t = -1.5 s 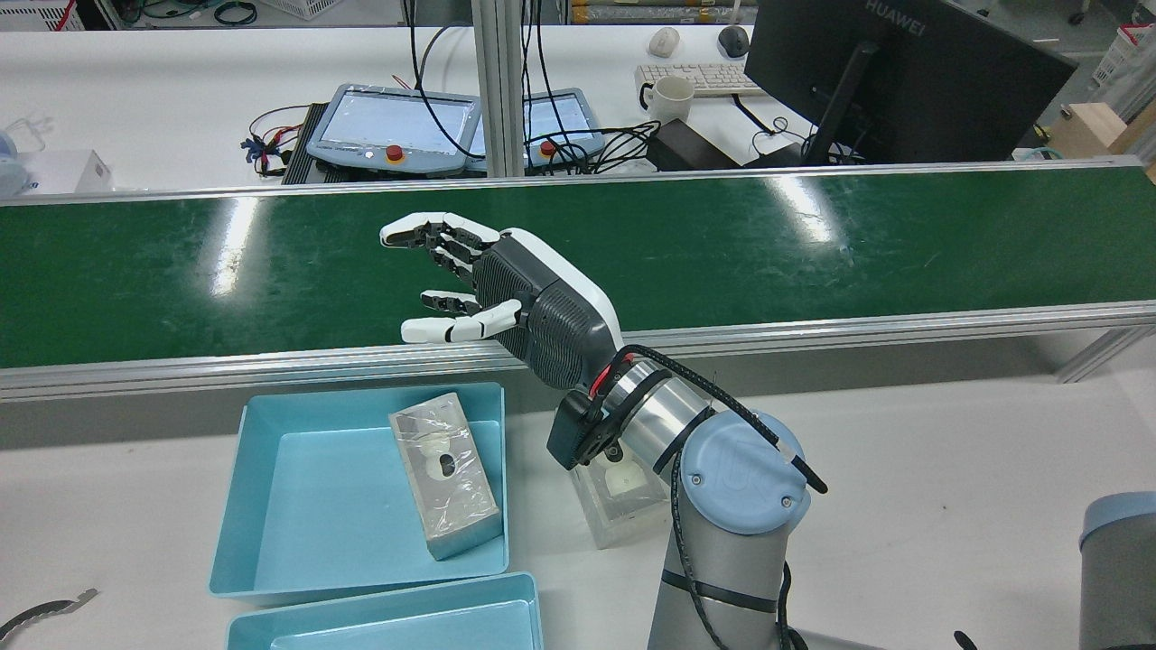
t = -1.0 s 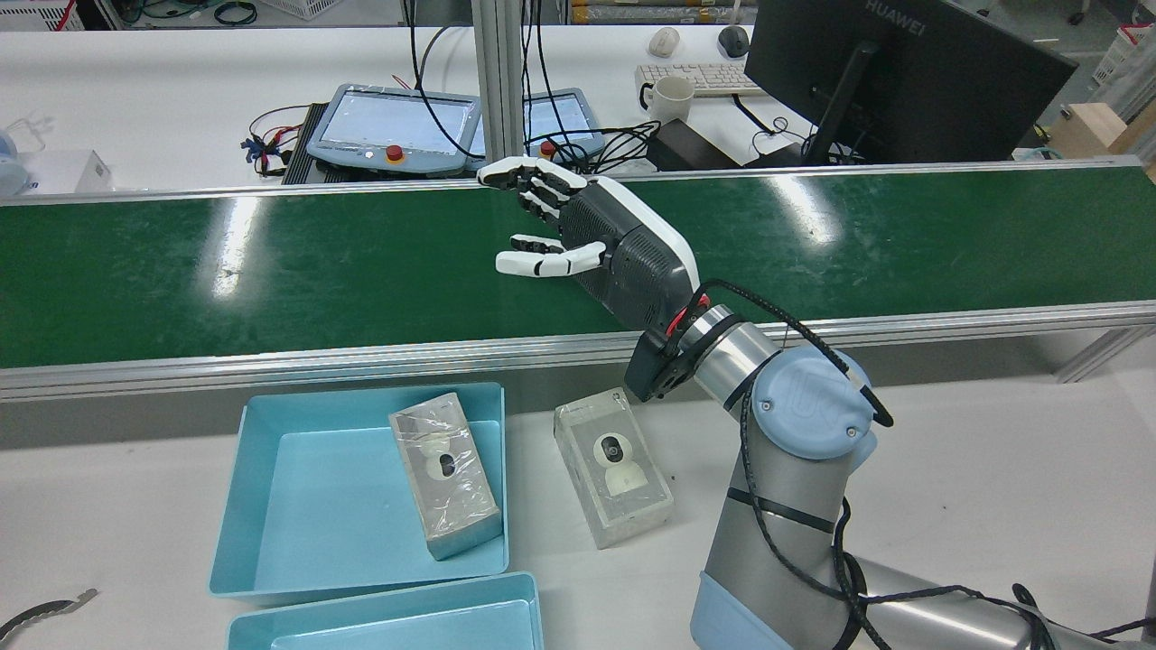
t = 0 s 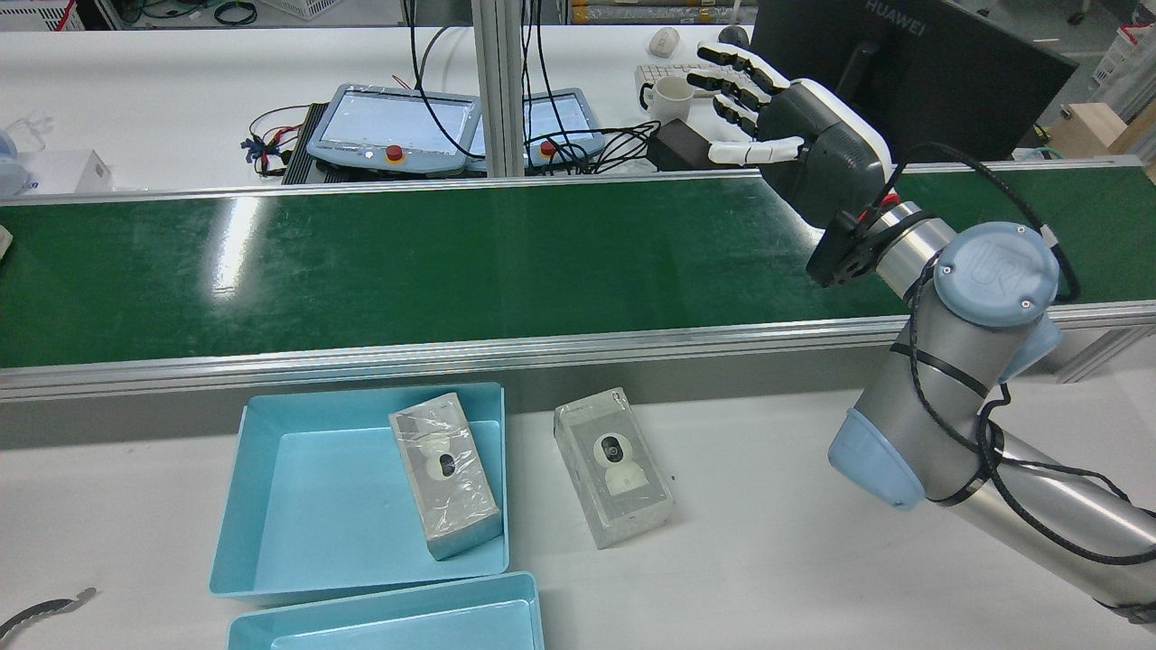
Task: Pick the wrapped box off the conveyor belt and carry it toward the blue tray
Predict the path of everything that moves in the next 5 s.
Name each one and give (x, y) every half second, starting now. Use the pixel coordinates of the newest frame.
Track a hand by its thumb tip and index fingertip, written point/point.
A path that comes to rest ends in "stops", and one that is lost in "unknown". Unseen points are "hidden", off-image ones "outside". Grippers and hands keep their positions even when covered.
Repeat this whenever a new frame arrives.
plastic-wrapped white box: (2, 238) (11, 229) (21, 220) (30, 210) (56, 208) (84, 206) (118, 204) (151, 202) (187, 200) (225, 199) (259, 198)
five-fingered robot hand: (710, 153)/(697, 51) (703, 158)/(691, 61) (696, 162)/(684, 72) (689, 166)/(678, 82) (687, 168)/(675, 85) (686, 172)/(673, 87) (680, 191)/(665, 86) (688, 180)/(677, 74) stops

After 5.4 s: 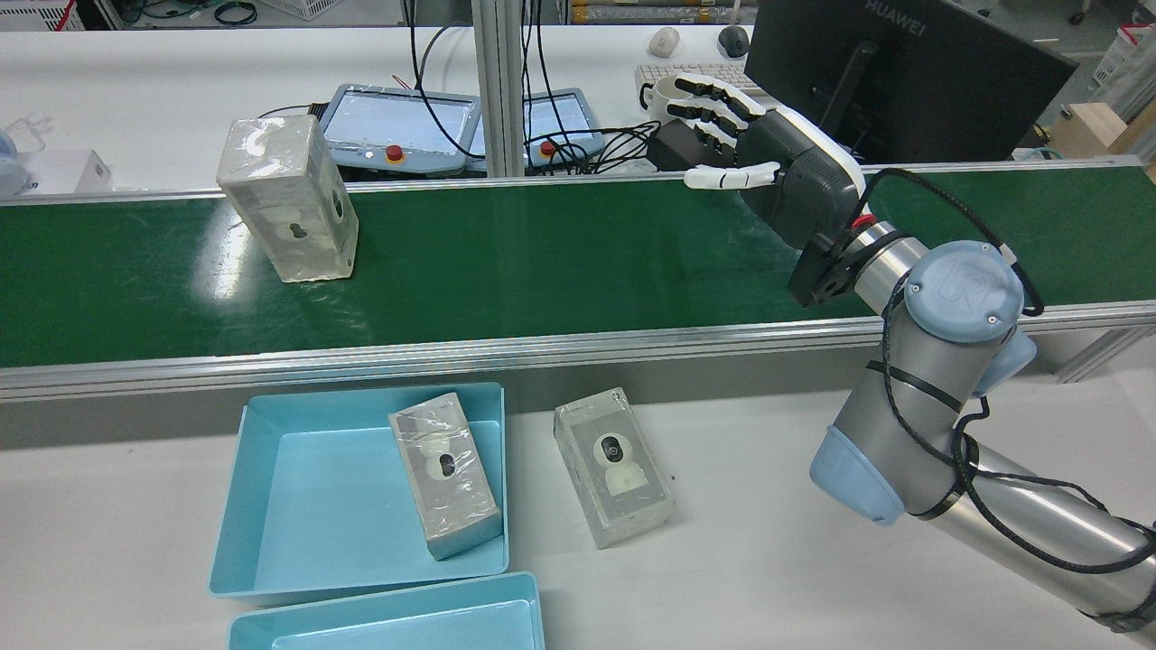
plastic-wrapped white box: (289, 197) (325, 196) (359, 195) (394, 194) (428, 192) (462, 191) (495, 190) (530, 189) (558, 189) (578, 192) (599, 194)
five-fingered robot hand: (685, 179)/(676, 81) (679, 173)/(669, 78) (672, 164)/(662, 72) (668, 158)/(659, 70) (671, 147)/(663, 61) (676, 138)/(669, 52) (662, 155)/(655, 65) (646, 180)/(638, 88) (639, 186)/(630, 100) (616, 185)/(608, 104) (592, 184)/(587, 109)

